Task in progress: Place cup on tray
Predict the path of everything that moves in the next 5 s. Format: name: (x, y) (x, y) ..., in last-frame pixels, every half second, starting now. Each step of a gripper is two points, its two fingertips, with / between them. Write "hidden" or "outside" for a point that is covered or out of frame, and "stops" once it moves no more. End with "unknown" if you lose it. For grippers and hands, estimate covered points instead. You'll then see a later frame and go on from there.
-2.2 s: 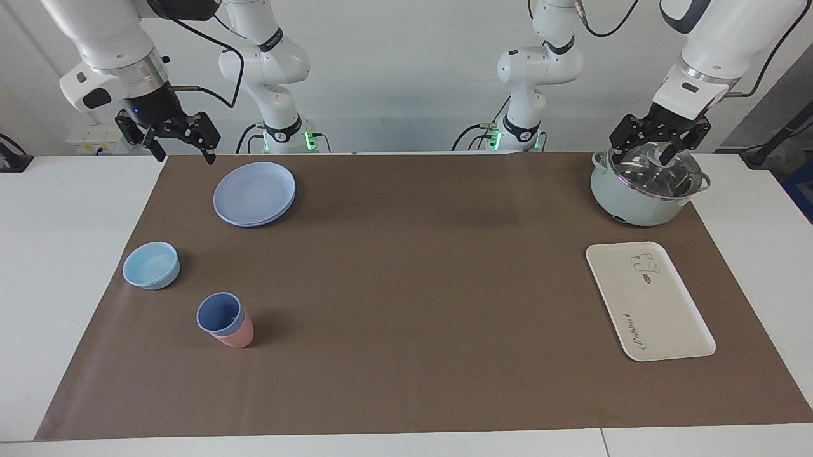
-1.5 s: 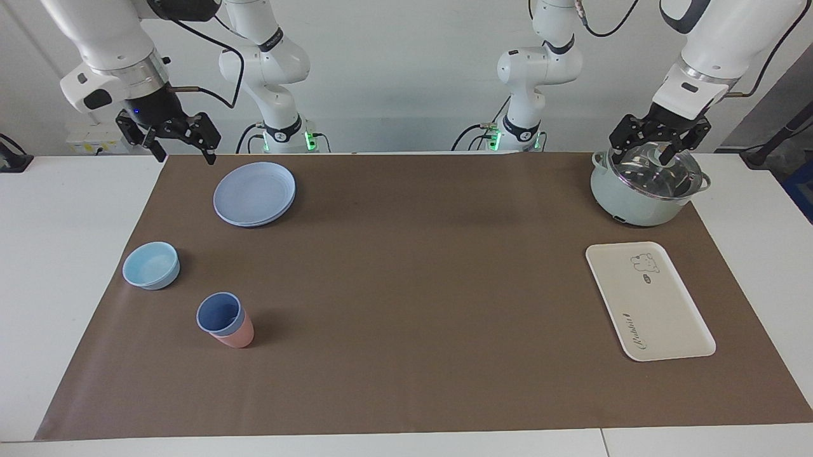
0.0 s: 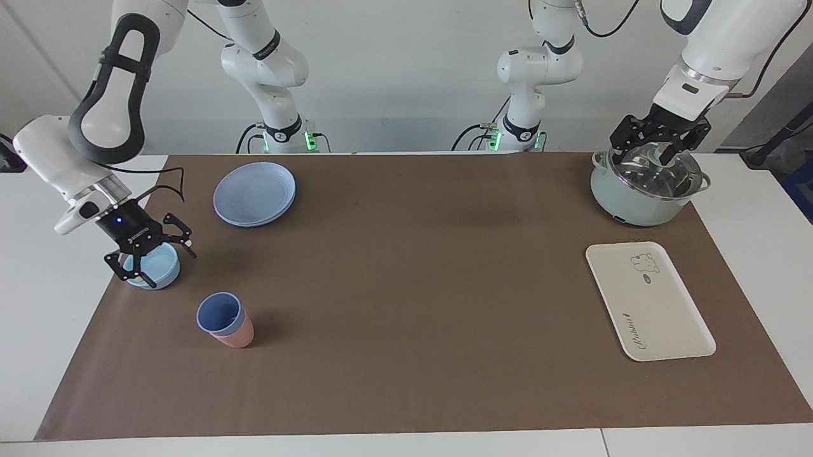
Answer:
blue cup: (225, 317) (225, 317) (225, 317) (225, 317) (225, 317) (225, 317) (225, 317) (226, 317) (226, 317) (223, 319) (218, 295)
pink cup: (229, 324) (229, 324) (229, 324) (229, 324) (229, 324) (229, 324) (229, 324) (230, 324) (231, 324) (227, 326) (220, 301)
robot's left gripper: (619, 161)/(663, 161) (620, 161)/(663, 161) (621, 161)/(665, 161) (621, 161)/(665, 161) (621, 161)/(665, 161) (621, 161)/(665, 161) (621, 161)/(665, 162) (621, 162)/(665, 162) (621, 163)/(666, 163) (622, 165)/(666, 165) (588, 187)/(618, 186)
robot's right gripper: (156, 286)/(194, 259) (184, 320)/(217, 291) (201, 328)/(233, 297) (206, 334)/(239, 304) (213, 336)/(245, 305) (213, 337)/(246, 307) (213, 339)/(246, 309) (217, 339)/(250, 309) (217, 339)/(249, 310) (215, 341)/(245, 315) (206, 319)/(240, 292)

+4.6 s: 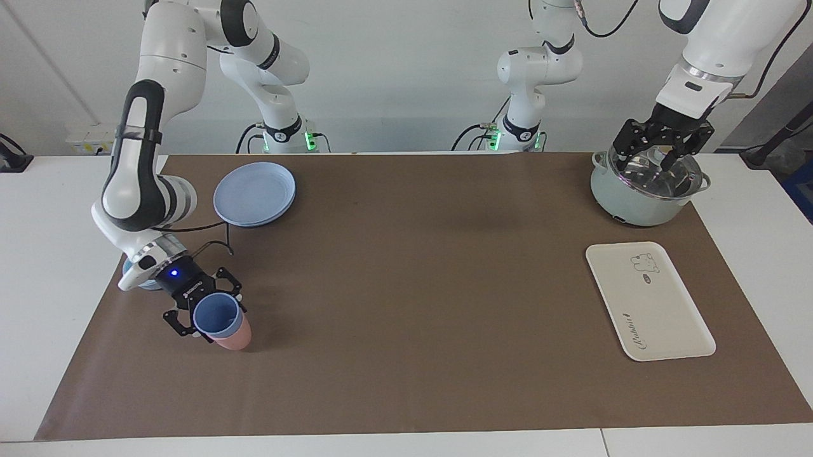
blue cup: (222, 320) (216, 286) (263, 252) (313, 228) (321, 222) (325, 218) (325, 216) (325, 214) (390, 226) (506, 249) (634, 266)
pink cup: (226, 326) (218, 292) (259, 255) (301, 231) (306, 224) (307, 221) (306, 220) (306, 219) (303, 221) (299, 227) (271, 254)
robot's left gripper: (622, 167)/(665, 167) (564, 190)/(593, 189) (496, 187)/(515, 193) (409, 224)/(426, 230) (366, 217)/(382, 225) (346, 210)/(360, 217) (353, 218)/(355, 219) (353, 218)/(355, 219) (385, 219)/(387, 219) (532, 244)/(534, 245) (671, 262)/(673, 263)
robot's right gripper: (215, 341)/(245, 314) (203, 310)/(237, 282) (244, 274)/(276, 248) (294, 247)/(320, 222) (307, 237)/(330, 214) (308, 235)/(330, 212) (307, 233)/(329, 210) (306, 233)/(329, 210) (307, 233)/(329, 210) (299, 237)/(324, 215) (256, 271)/(291, 247)

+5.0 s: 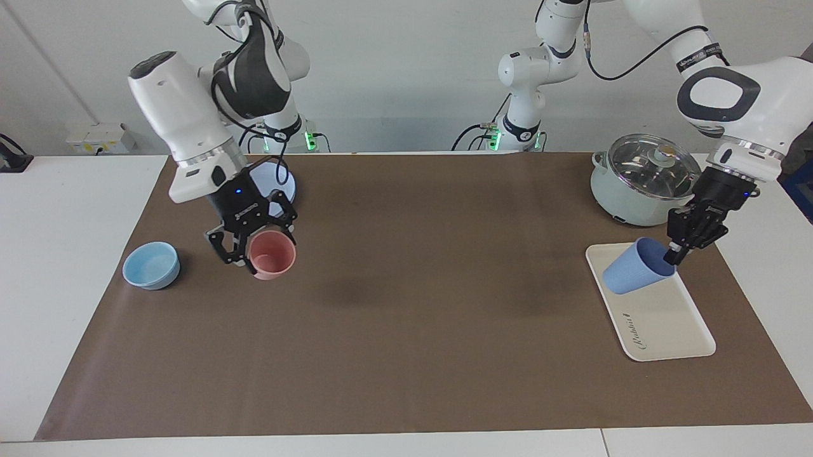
blue cup: (638, 267) (670, 282) (663, 296) stops
pink cup: (271, 255) (230, 298) (227, 309) (229, 316) stops
robot's left gripper: (674, 262)/(675, 263) (701, 274)/(703, 274) (690, 290)/(694, 290) (674, 282)/(704, 284) (674, 229)/(713, 237) (629, 208)/(676, 214) (631, 173)/(677, 177) (630, 174)/(675, 178) (641, 171)/(688, 171) (641, 172)/(687, 171) (625, 176)/(671, 177)
robot's right gripper: (254, 273)/(290, 248) (214, 315)/(249, 288) (212, 321)/(245, 297) (214, 328)/(246, 304) (219, 325)/(250, 302) (198, 318)/(237, 292) (185, 301)/(226, 274) (176, 269)/(220, 245) (207, 249)/(252, 230) (211, 202)/(258, 194) (181, 161)/(230, 160)

